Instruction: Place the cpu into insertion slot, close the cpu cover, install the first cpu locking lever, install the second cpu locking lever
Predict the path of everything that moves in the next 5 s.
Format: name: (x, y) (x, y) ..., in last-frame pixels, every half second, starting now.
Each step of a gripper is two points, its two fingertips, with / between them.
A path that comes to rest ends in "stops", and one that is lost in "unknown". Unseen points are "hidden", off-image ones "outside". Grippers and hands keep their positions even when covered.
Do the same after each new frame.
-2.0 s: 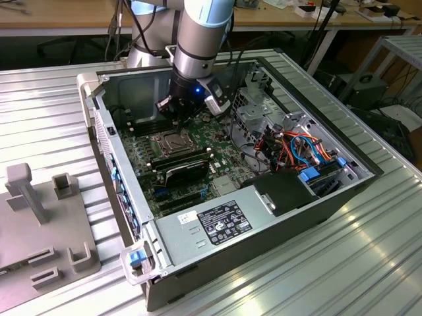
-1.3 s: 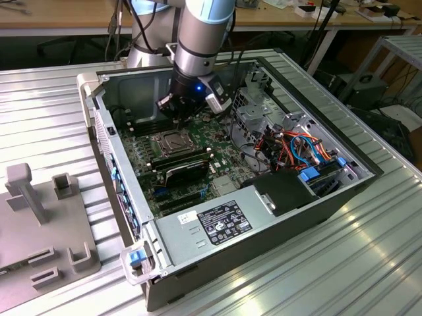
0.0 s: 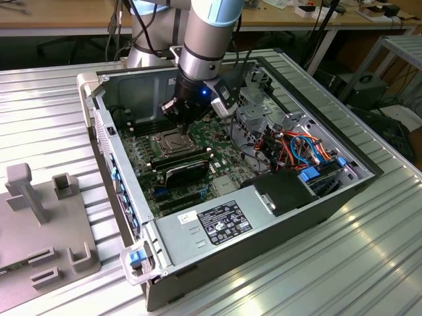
gripper: (183, 131)/(183, 131) (184, 133)/(184, 133) (184, 134)/(184, 134) (185, 134)/(184, 135) (185, 135)/(184, 135) (185, 134)/(185, 134) (186, 134)/(186, 134) (189, 136)/(189, 136) (193, 139)/(193, 139) (195, 142)/(194, 142) (191, 144)/(190, 144)

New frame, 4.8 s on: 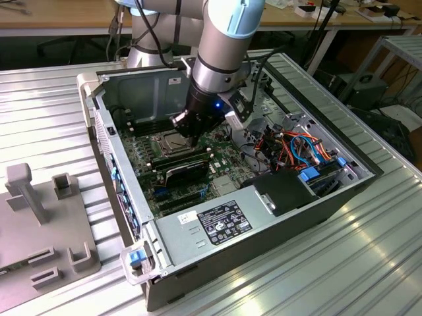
gripper: (192, 143)/(192, 143) (188, 145)/(188, 145) (184, 149)/(184, 149) (180, 150)/(180, 150) (179, 151)/(178, 151) (175, 151)/(175, 152) (172, 152)/(172, 152) (170, 153)/(170, 153) (168, 152)/(167, 152) stops

